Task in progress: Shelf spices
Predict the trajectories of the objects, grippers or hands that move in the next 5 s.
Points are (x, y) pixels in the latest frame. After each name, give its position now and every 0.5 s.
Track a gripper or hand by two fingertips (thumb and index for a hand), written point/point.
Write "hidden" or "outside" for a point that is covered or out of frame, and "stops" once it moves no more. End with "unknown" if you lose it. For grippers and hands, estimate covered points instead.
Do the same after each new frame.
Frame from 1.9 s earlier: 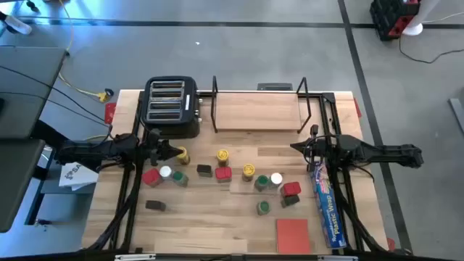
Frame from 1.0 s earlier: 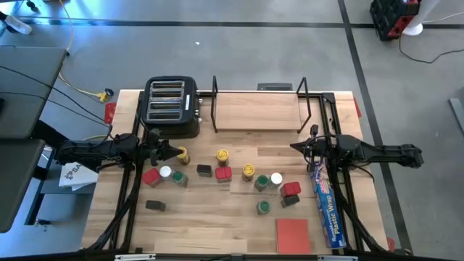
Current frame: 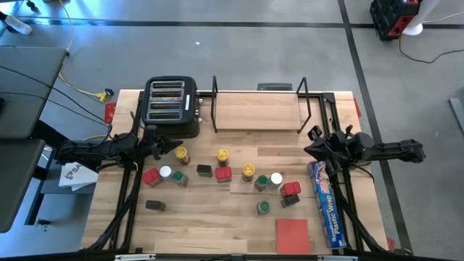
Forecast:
white-capped spice jar: (275, 181) (275, 181) (275, 181) hidden hidden hidden hidden (287, 94) (289, 92) (290, 92) (293, 92)
robot's right gripper: (304, 150)/(304, 150) (292, 148)/(292, 148) (282, 163)/(281, 155) (275, 183)/(272, 169) (276, 187)/(273, 173) (276, 181)/(275, 172) (283, 111)/(283, 102) (287, 95)/(288, 88) (291, 93)/(291, 86) (291, 93)/(291, 84) (295, 88)/(296, 79)

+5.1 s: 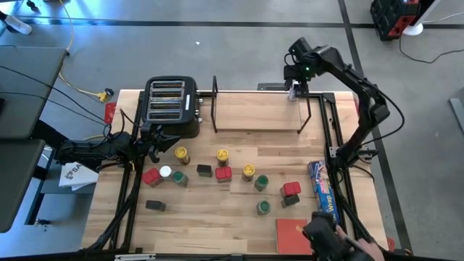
robot's left gripper: (180, 138)/(180, 138) (180, 138)/(180, 138) (180, 138)/(180, 138) (180, 138)/(180, 138) (180, 138)/(180, 138) (180, 138)/(180, 138) (180, 140)/(180, 140) (182, 139)/(182, 139) (190, 149)/(190, 152) (164, 162)/(166, 170) (164, 162)/(164, 172)
robot's right gripper: (295, 88)/(295, 78) (294, 90)/(294, 81) (296, 83)/(296, 79) (298, 85)/(298, 85) (296, 86)/(296, 86) (295, 80)/(295, 80) (267, 100)/(267, 100) (255, 142)/(255, 142) (249, 150)/(249, 150) (240, 158)/(240, 158) (239, 158)/(239, 158)

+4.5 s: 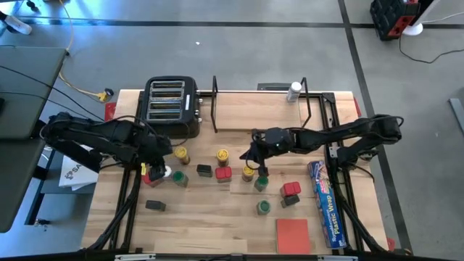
robot's left gripper: (164, 162)/(166, 170) (164, 162)/(164, 172) (164, 161)/(165, 174) (166, 160)/(166, 174) (166, 159)/(166, 173) (168, 163)/(169, 177) (168, 166)/(169, 175) (169, 153)/(171, 163) (195, 181)/(195, 192) (208, 192)/(208, 203) (207, 188)/(208, 201)
robot's right gripper: (240, 158)/(240, 158) (239, 158)/(239, 158) (239, 160)/(239, 160) (239, 162)/(239, 162) (239, 162)/(239, 162) (239, 163)/(239, 163) (240, 162)/(240, 162) (248, 159)/(248, 159) (254, 174)/(254, 174) (259, 181)/(259, 181) (255, 193)/(255, 193)

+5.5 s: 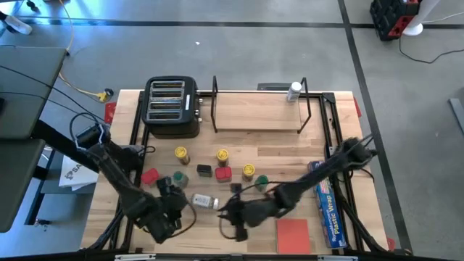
white-capped spice jar: (205, 202) (205, 201) (205, 201) (205, 201) (205, 202) (205, 202) (227, 171) (247, 145) (264, 126) (281, 107) (282, 106)
robot's left gripper: (182, 193)/(185, 205) (182, 196)/(186, 207) (182, 196)/(186, 207) (182, 196)/(186, 206) (186, 196)/(190, 207) (188, 201)/(191, 211) (193, 192)/(196, 204) (201, 169)/(203, 180) (206, 158)/(209, 167) (235, 157)/(235, 166) (228, 147)/(228, 156)
robot's right gripper: (217, 215)/(217, 211) (218, 214)/(219, 200) (219, 212)/(221, 198) (218, 209)/(220, 196) (213, 210)/(214, 197) (211, 208)/(212, 198) (222, 205)/(223, 195) (257, 134)/(260, 125) (278, 114)/(279, 106) (292, 112)/(293, 104) (294, 111)/(295, 102)

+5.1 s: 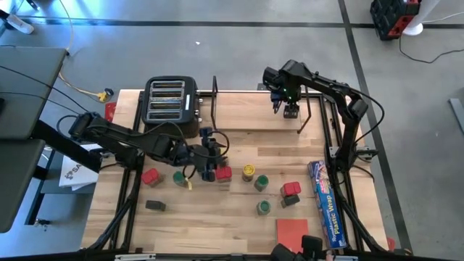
white-capped spice jar: (283, 106) (286, 105) (289, 104) (290, 104) (292, 104) (293, 100) stops
robot's left gripper: (226, 146)/(227, 155) (224, 145)/(225, 154) (224, 148)/(224, 157) (215, 142)/(216, 151) (212, 140)/(213, 149) (211, 140)/(213, 149) (212, 140)/(213, 149) (199, 138)/(202, 147) (199, 143)/(201, 151) (203, 141)/(206, 149) (205, 138)/(207, 146)
robot's right gripper: (295, 111)/(296, 101) (299, 105)/(299, 95) (299, 102)/(301, 93) (293, 97)/(293, 96) (296, 103)/(296, 103) (297, 97)/(297, 97) (299, 95)/(299, 95) (268, 104)/(268, 104) (260, 150)/(260, 150) (282, 179)/(280, 170) (300, 191)/(295, 179)

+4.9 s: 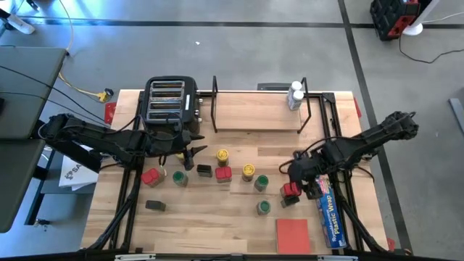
red-lidded spice container: (291, 191) (291, 191) hidden hidden (273, 141) (274, 106) (277, 96) stops
human operator's hand: outside outside outside outside outside (302, 257)/(307, 242) (306, 250)/(310, 231) (308, 247)/(312, 225) outside outside outside
robot's left gripper: (205, 137)/(207, 145) (205, 138)/(208, 146) (205, 138)/(207, 146) (205, 138)/(207, 147) (205, 138)/(207, 147) (205, 139)/(207, 147) (205, 139)/(207, 147) (205, 140)/(208, 148) (205, 140)/(208, 148) (201, 145)/(203, 153) (199, 154)/(201, 162)
robot's right gripper: (300, 189)/(295, 176) (295, 192)/(292, 180) (287, 177)/(286, 164) (279, 175)/(278, 164) (275, 152)/(274, 142) (274, 103)/(274, 94) (277, 99)/(277, 91) (278, 98)/(280, 87) (266, 104)/(267, 91) (227, 166)/(225, 153) (219, 172)/(219, 171)

